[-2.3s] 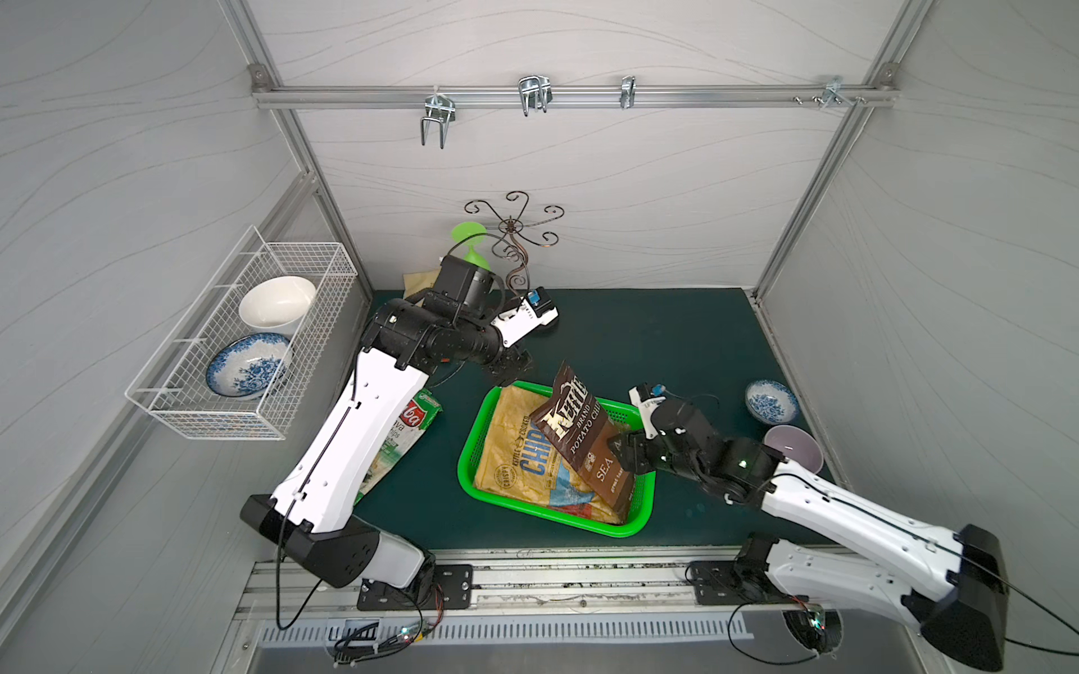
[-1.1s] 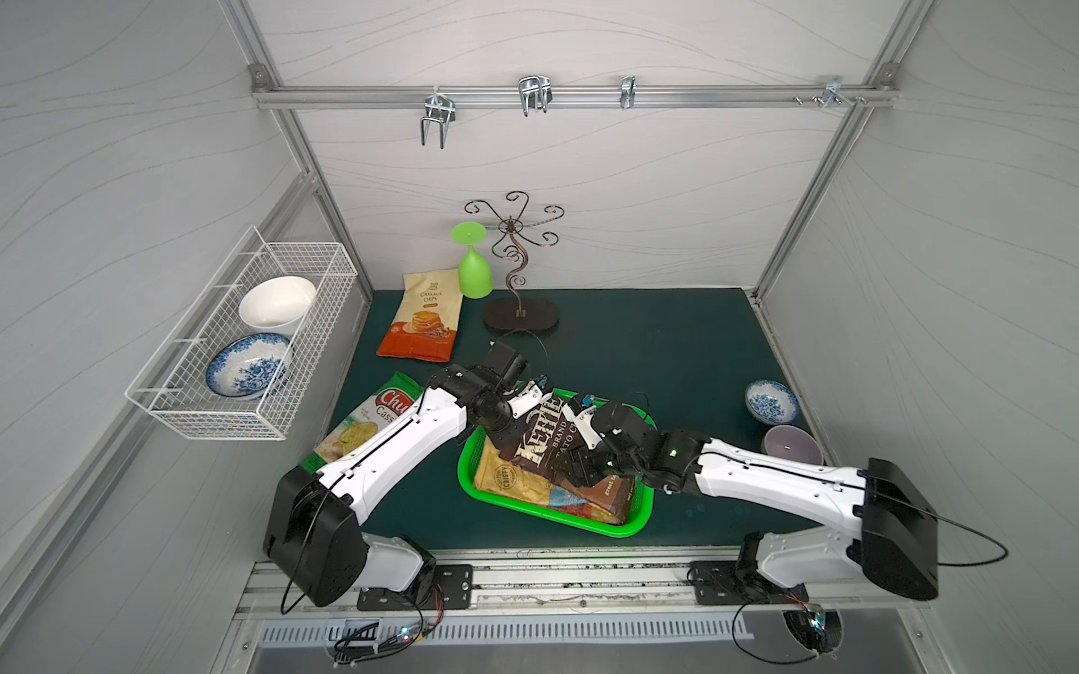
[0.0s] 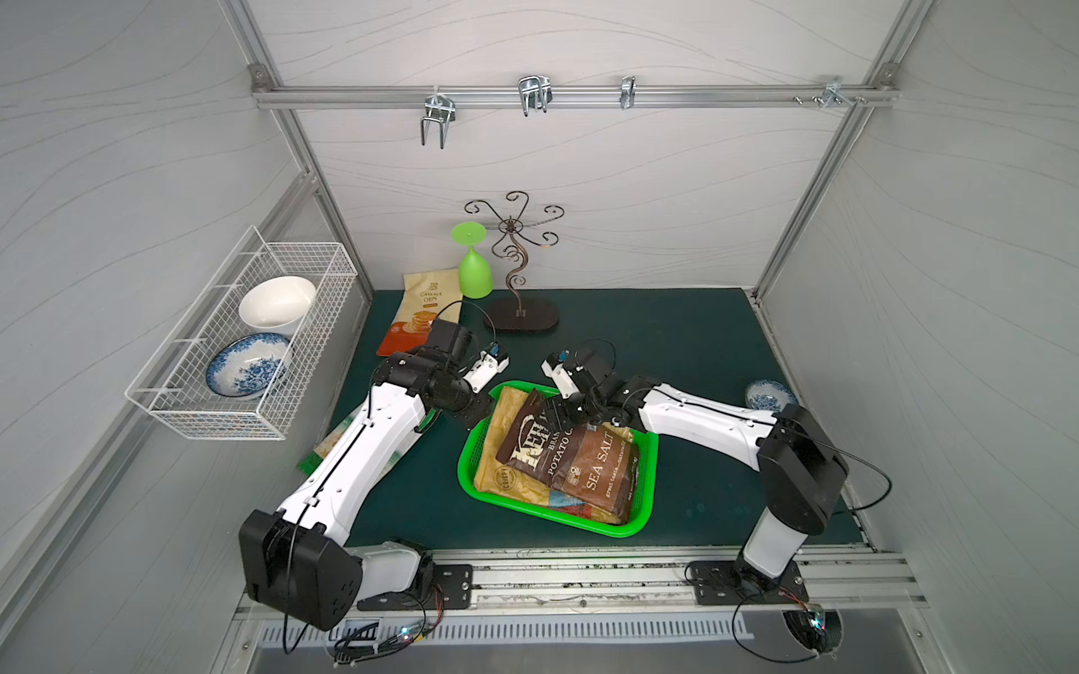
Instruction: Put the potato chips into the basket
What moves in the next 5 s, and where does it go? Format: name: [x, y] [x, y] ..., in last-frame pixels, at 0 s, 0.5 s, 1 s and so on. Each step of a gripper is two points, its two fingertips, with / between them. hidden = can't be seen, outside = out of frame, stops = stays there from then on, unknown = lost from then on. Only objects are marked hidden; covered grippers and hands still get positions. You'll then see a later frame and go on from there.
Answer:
robot's left gripper: [474, 399]/[490, 413] [477, 405]/[493, 418] [503, 440]/[514, 457] [500, 438]/[511, 453] [498, 436]/[511, 455] [469, 406]/[492, 425] [408, 432]/[435, 446] [393, 464]/[412, 484] [377, 459]/[392, 478] [376, 467]/[376, 467] [377, 438]/[378, 438]
robot's right gripper: [534, 419]/[552, 413] [516, 441]/[535, 431] [544, 427]/[566, 417] [562, 477]/[583, 466] [563, 480]/[585, 469] [570, 463]/[592, 452] stops

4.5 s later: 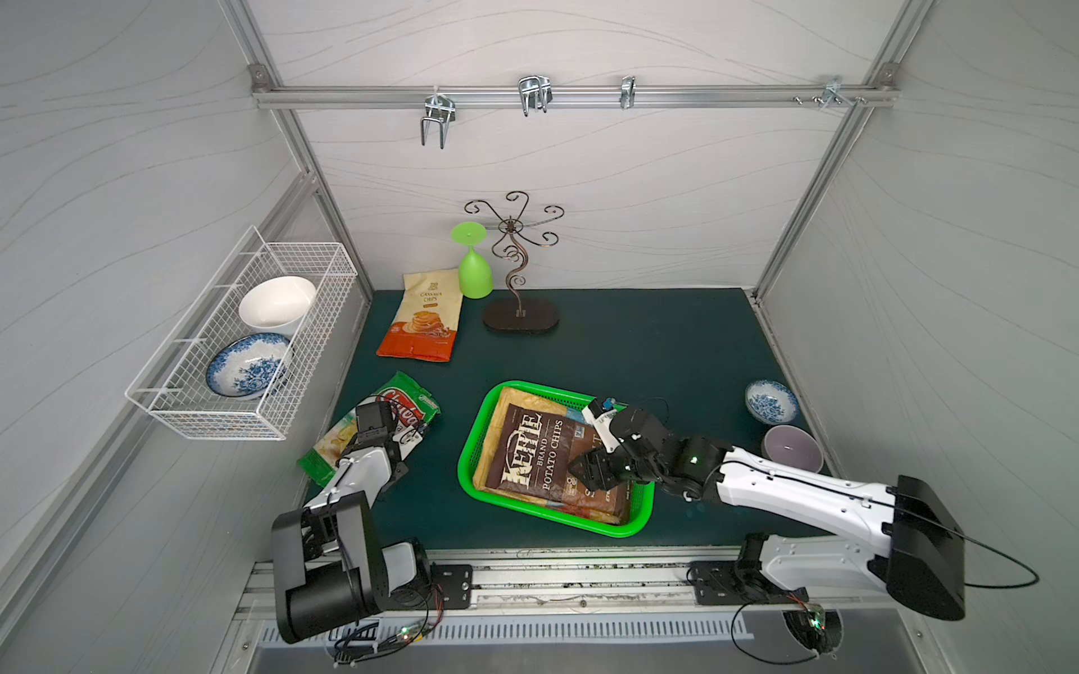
green and white Chuba chips bag: [369, 431] [374, 425] [408, 431] [425, 401] [450, 397] [459, 395] [459, 395] [478, 409] [509, 419] [535, 419] [563, 409]
robot's left gripper: [376, 466]/[376, 467] [378, 437]/[379, 437] [400, 414]/[400, 415] [417, 385]/[417, 385] [452, 383]/[453, 383] [454, 382]/[454, 383] [452, 380]/[453, 380] [450, 378]/[463, 392] [450, 385]/[468, 408] [464, 412]/[467, 418] [498, 392]/[498, 393]
robot's right gripper: [569, 468]/[592, 457] [567, 464]/[590, 452] [561, 456]/[580, 438] [565, 454]/[584, 434] [529, 461]/[548, 433] [507, 457]/[528, 429] [505, 445]/[516, 432] [534, 429]/[535, 428] [578, 418]/[578, 417] [608, 408]/[609, 407] [637, 402]/[638, 401]

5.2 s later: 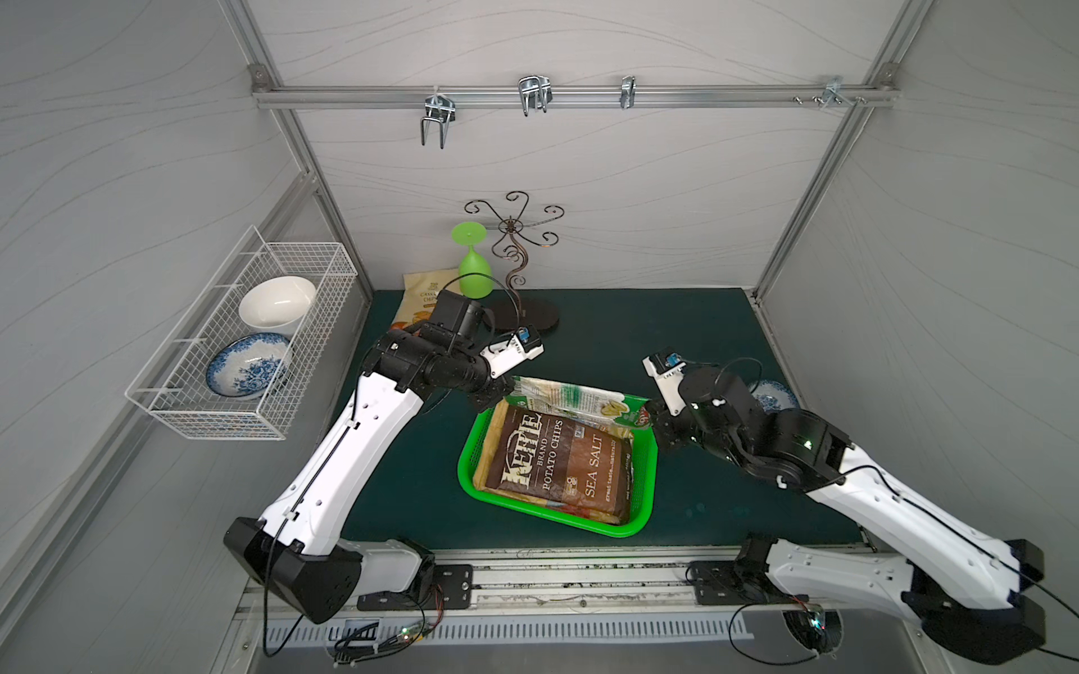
green and white Chuba chips bag: [577, 404] [575, 419] [578, 428] [581, 434] [580, 438] [572, 453] stops
robot's left gripper: [510, 382]/[510, 383] [511, 395]/[511, 396] [492, 424]/[499, 455] [500, 409]/[508, 441] [527, 391]/[540, 414] [512, 443]/[521, 464] [495, 440]/[506, 461] [495, 447]/[505, 473] [474, 401]/[493, 421] [434, 387]/[458, 387] [435, 386]/[459, 381]
robot's right gripper: [648, 404]/[649, 404] [643, 430]/[644, 429] [648, 447]/[667, 438] [642, 448]/[657, 441] [627, 470]/[637, 466] [615, 486]/[626, 483] [613, 489]/[625, 485] [618, 477]/[633, 471] [609, 469]/[627, 461] stops

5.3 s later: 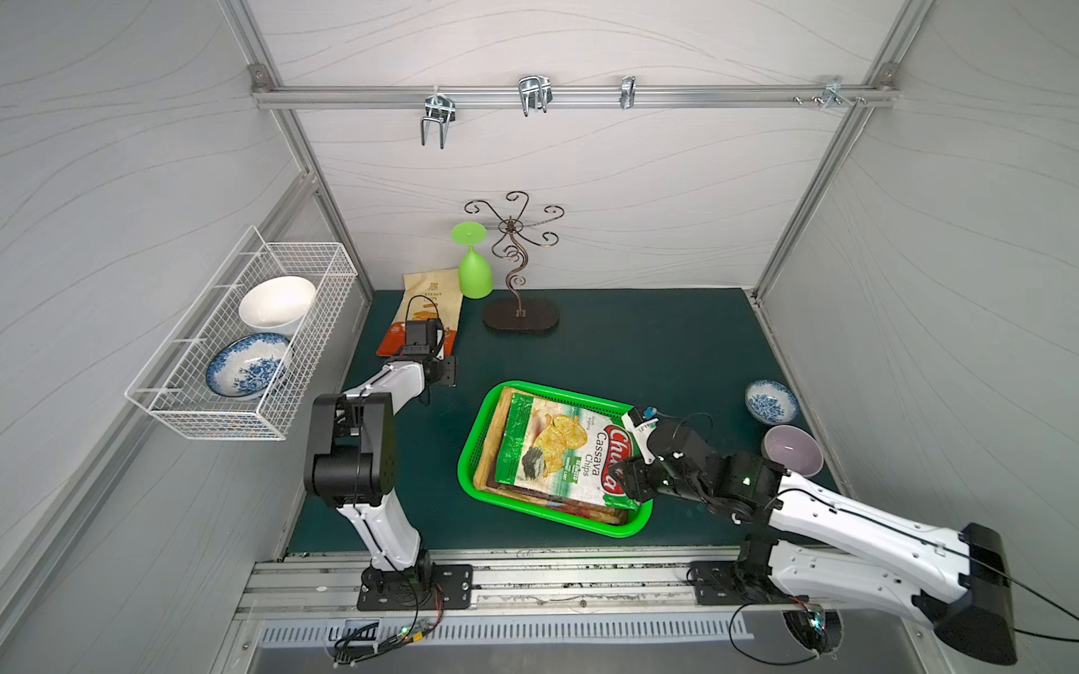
orange and cream chips bag: [423, 317] [423, 317] [423, 317] [422, 317] [418, 318] [418, 327] [452, 361] [474, 381] [491, 417] [507, 443] [511, 438]
robot's left gripper: [427, 369]/[451, 370] [421, 362]/[444, 372] [430, 351]/[449, 366] [428, 343]/[443, 355] [425, 358]/[427, 360] [407, 357]/[408, 357] [414, 383]/[414, 384] [415, 391]/[416, 392] [426, 374]/[426, 374] [445, 380]/[445, 380] [448, 382]/[448, 382]
robot's right gripper: [609, 471]/[627, 464] [608, 470]/[626, 462] [607, 469]/[626, 461] [609, 468]/[628, 461] [611, 467]/[630, 459] [613, 465]/[632, 457] [616, 457]/[634, 449] [610, 456]/[627, 445] [602, 445]/[621, 430] [596, 445]/[609, 417] [554, 465]/[566, 435]

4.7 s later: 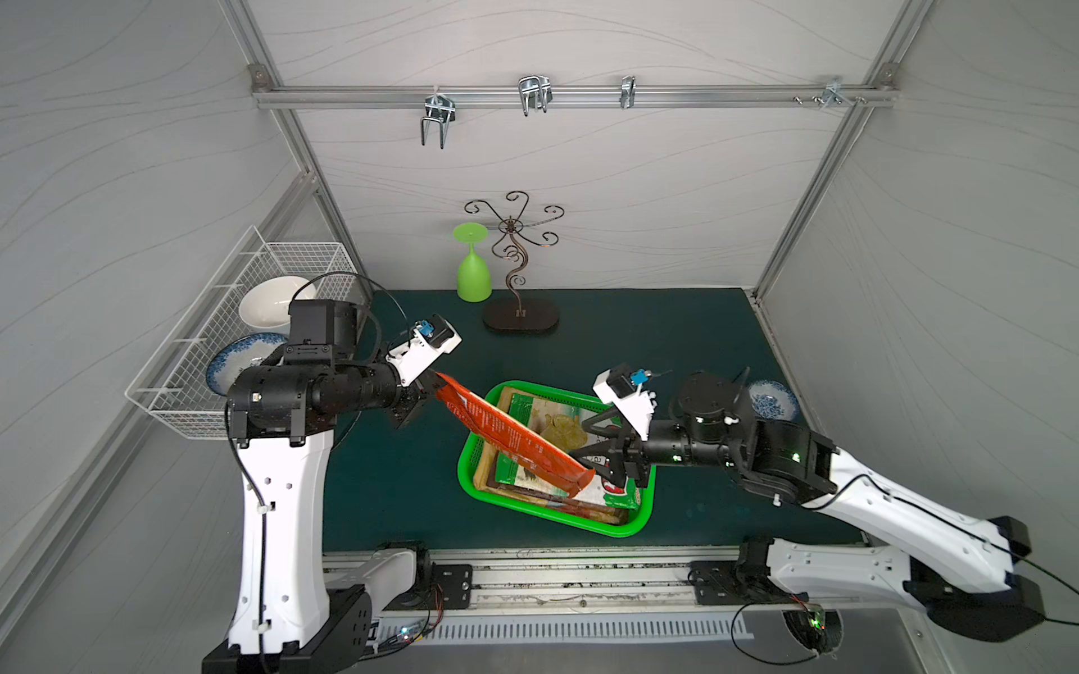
orange and cream chips bag: [513, 436] [510, 439] [507, 441] [528, 424] [549, 406] [562, 400] [563, 411] [564, 422] [561, 453] stops
robot's left gripper: [447, 380]/[447, 380] [448, 385]/[448, 386] [446, 386]/[447, 386] [448, 388]/[448, 389] [480, 388]/[480, 389] [500, 368]/[500, 368] [499, 390]/[500, 391] [484, 420]/[489, 443] [476, 431]/[477, 467] [498, 413]/[508, 432] [492, 435]/[503, 452]
robot's right gripper: [571, 458]/[582, 429] [559, 464]/[570, 434] [558, 472]/[568, 443] [573, 438]/[574, 437] [608, 395]/[609, 394] [620, 397]/[621, 396] [618, 422]/[619, 422] [618, 450]/[625, 444] [624, 461]/[636, 447] [607, 463]/[621, 456] [604, 473]/[619, 468]

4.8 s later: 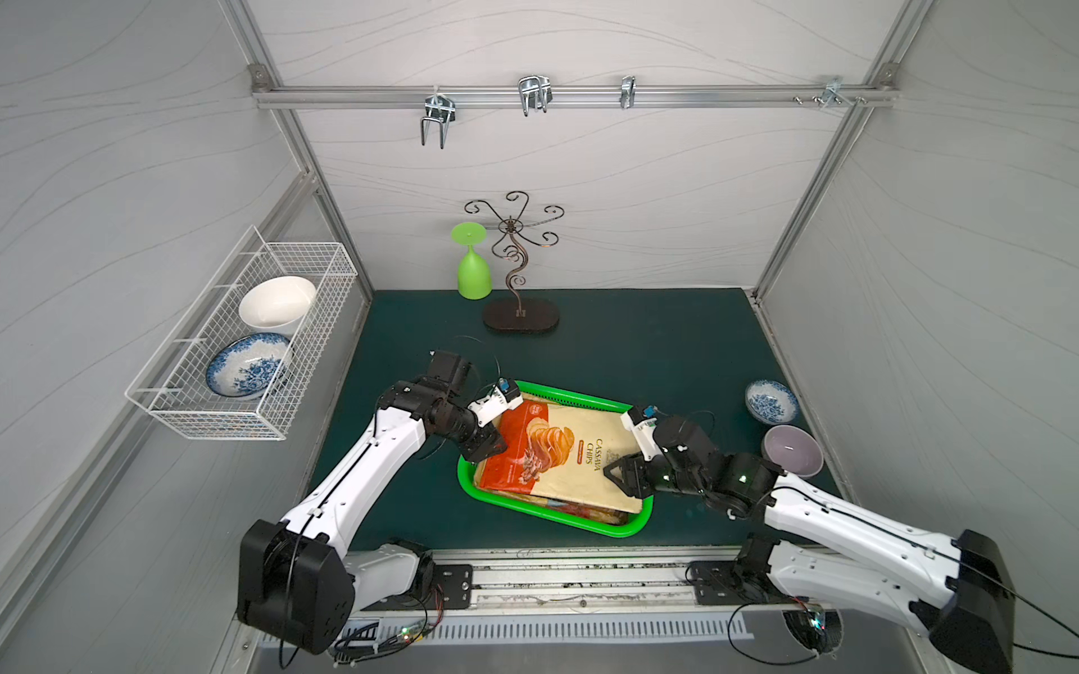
robot's left gripper: [495, 432]/[506, 449] [486, 426]/[501, 445] [459, 390]/[494, 413] [427, 409]/[467, 414] [424, 392]/[464, 393] [416, 387]/[456, 384] stops
robot's right gripper: [604, 472]/[619, 467] [606, 469]/[622, 462] [612, 443]/[635, 433] [629, 421]/[672, 411] [634, 427]/[676, 413] [640, 430]/[682, 417] [638, 435]/[678, 419] [629, 430]/[668, 406] [668, 382]/[710, 377] [682, 382]/[722, 382] [682, 384]/[720, 385]

